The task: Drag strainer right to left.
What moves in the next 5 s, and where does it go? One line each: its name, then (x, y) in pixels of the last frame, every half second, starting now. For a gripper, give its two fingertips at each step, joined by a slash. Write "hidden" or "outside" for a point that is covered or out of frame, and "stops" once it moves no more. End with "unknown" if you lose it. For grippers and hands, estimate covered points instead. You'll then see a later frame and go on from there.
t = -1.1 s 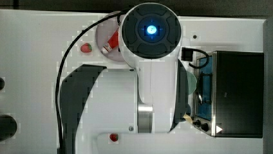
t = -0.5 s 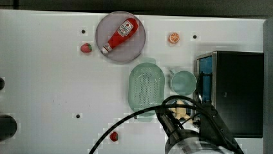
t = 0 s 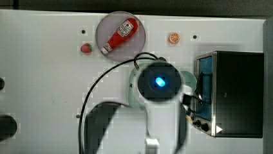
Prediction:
green oval strainer: (146, 89) (146, 89) (146, 89) (143, 91) (135, 91) (126, 91) (112, 91) (98, 91) (81, 90) (64, 89) (58, 89)
gripper: (155, 107)/(142, 84) (144, 111)/(139, 92) (144, 98)/(141, 80) (134, 105)/(133, 88) (125, 102)/(124, 85) (114, 104)/(112, 87) (100, 104)/(99, 87) (85, 103)/(86, 85) (69, 100)/(69, 82) (58, 103)/(58, 86) (48, 102)/(48, 85)

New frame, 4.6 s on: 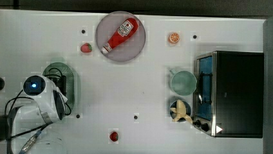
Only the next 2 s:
gripper: (55, 103)/(56, 86) (45, 101)/(46, 83) (55, 109)/(53, 91) (86, 76)/(70, 54) (193, 98)/(177, 70)

